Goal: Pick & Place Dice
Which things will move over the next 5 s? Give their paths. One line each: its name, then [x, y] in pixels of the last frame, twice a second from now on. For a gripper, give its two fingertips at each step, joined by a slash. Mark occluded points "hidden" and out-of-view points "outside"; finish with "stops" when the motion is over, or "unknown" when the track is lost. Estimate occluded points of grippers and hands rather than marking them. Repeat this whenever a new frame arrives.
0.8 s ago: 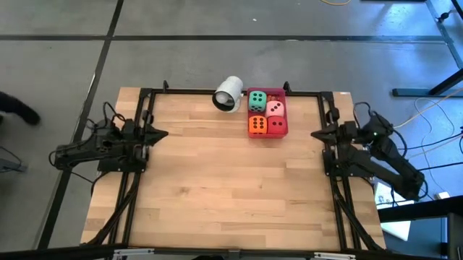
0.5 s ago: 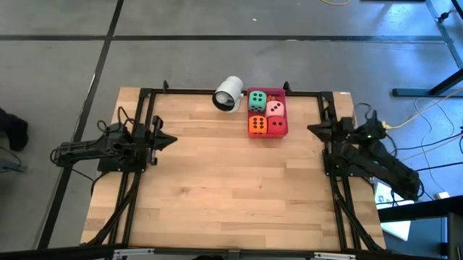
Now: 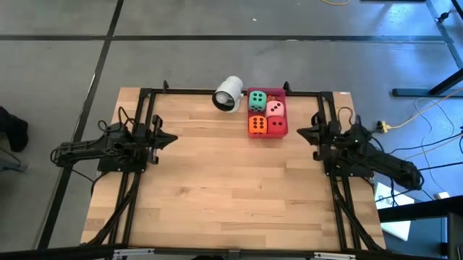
robot's right gripper: [298, 130]/[298, 130] [292, 137]/[292, 137] [289, 146]/[289, 145] stops

